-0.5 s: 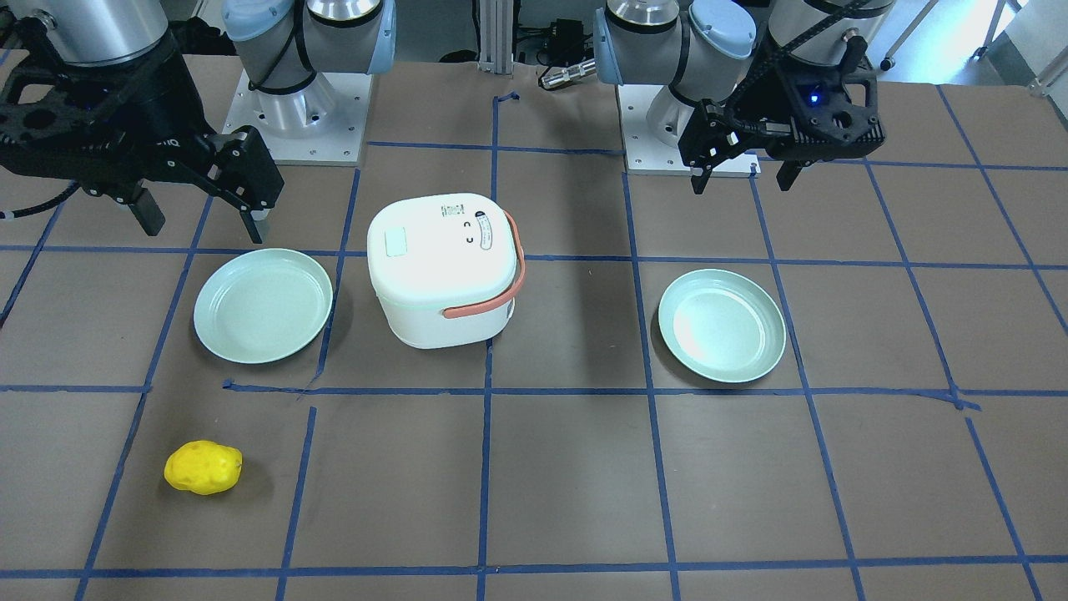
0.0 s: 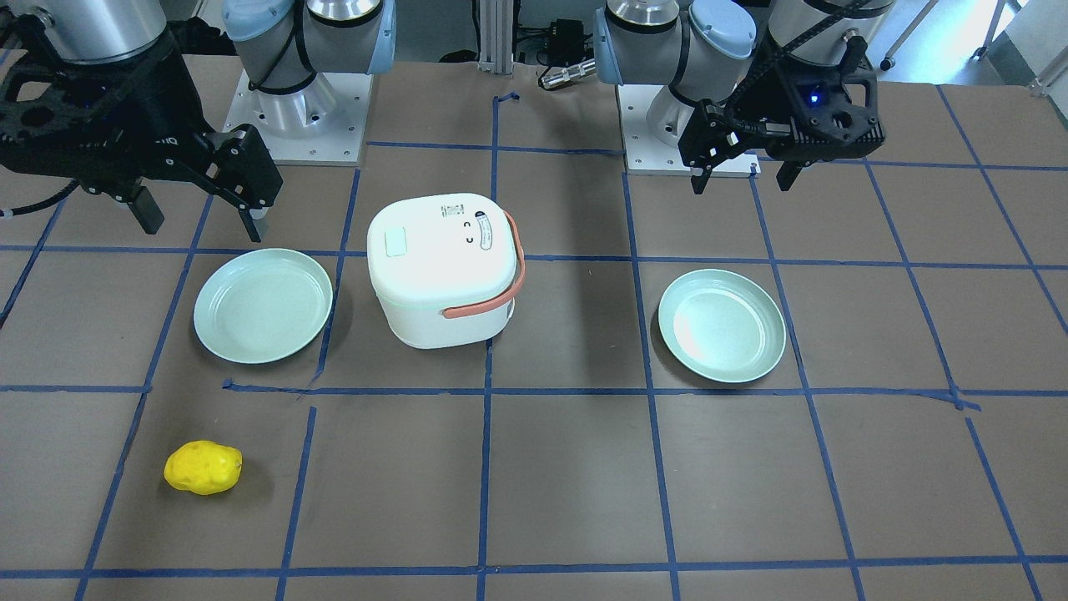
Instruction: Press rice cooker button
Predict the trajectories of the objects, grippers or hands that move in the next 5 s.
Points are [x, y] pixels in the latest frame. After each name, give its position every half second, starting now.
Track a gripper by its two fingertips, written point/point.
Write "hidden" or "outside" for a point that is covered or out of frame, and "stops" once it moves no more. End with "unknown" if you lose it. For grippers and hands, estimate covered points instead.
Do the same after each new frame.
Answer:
white rice cooker lid: [441, 242] [441, 242] [441, 242] [441, 242] [441, 242] [441, 242] [441, 242] [444, 238] [464, 213] [485, 194] [502, 190]
robot's right gripper: [256, 236]/[160, 227] [258, 235]/[162, 226] [266, 222]/[196, 216] [290, 208]/[285, 208] [376, 216]/[376, 216] [392, 226]/[392, 226] [394, 231]/[394, 231] [394, 232]/[394, 232] [394, 248]/[366, 248] [326, 236]/[241, 234] [250, 235]/[156, 237]

